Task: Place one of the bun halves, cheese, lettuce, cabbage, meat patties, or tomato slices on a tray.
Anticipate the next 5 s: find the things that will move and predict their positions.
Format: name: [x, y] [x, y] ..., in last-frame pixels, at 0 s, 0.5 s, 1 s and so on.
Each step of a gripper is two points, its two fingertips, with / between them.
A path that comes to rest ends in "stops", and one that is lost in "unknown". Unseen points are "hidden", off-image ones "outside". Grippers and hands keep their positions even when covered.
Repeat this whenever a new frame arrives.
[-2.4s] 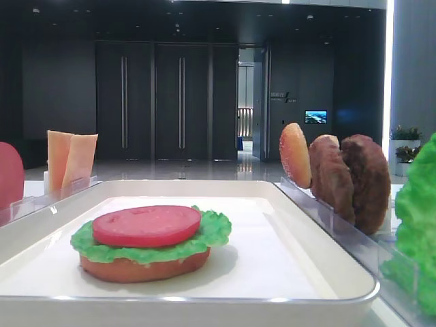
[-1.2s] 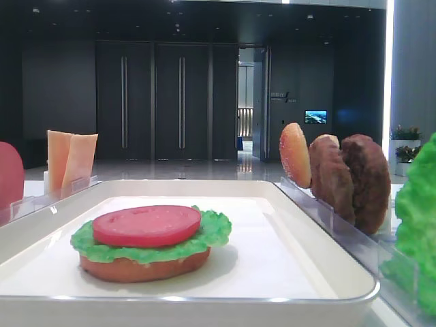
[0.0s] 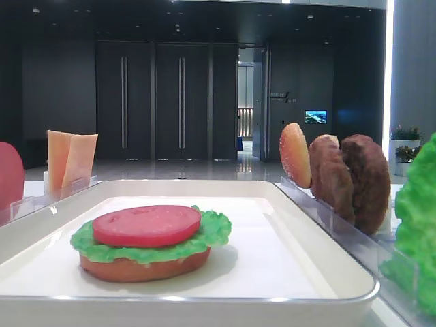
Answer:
robot's right gripper: outside outside outside [435, 52]/outside [343, 42]/[388, 47] [312, 69]/[358, 73] [304, 67]/[349, 72] [294, 86]/[339, 92] [290, 128]/[335, 132] [289, 156]/[334, 160] [287, 169]/[331, 172]

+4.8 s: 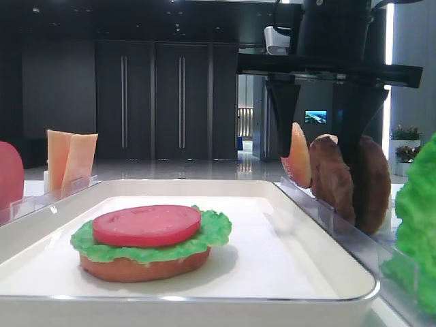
brown meat patty: [333, 182] [334, 182] [335, 181] [335, 172] [330, 149] [317, 102] [202, 80] [103, 87] [97, 99] [112, 141] [122, 160]
robot's right gripper: [286, 162]/[330, 165] [299, 169]/[326, 171] [313, 170]/[325, 170] [318, 160]/[330, 160] [308, 137]/[320, 138] [298, 86]/[310, 87] [192, 60]/[205, 64] [106, 65]/[119, 75] [110, 79]/[122, 90] [118, 119]/[129, 129] [136, 147]/[147, 156]

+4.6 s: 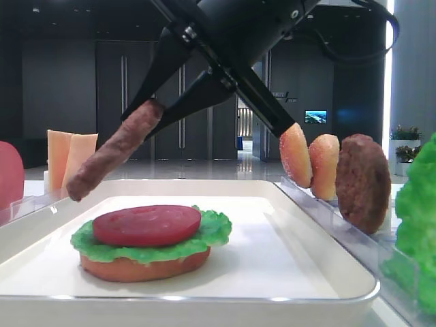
brown meat patty: [115, 150] [124, 163] [132, 176] [135, 182] [144, 191] [148, 199] [152, 208] [154, 214] stops
robot's right gripper: [123, 125]/[134, 135] [136, 153]/[147, 162] [143, 154]/[153, 164] [141, 152]/[155, 166] [125, 139]/[172, 180] [148, 142]/[198, 178] [167, 97]/[214, 128] [229, 73]/[275, 89] [335, 89]/[383, 93] [429, 95]/outside outside

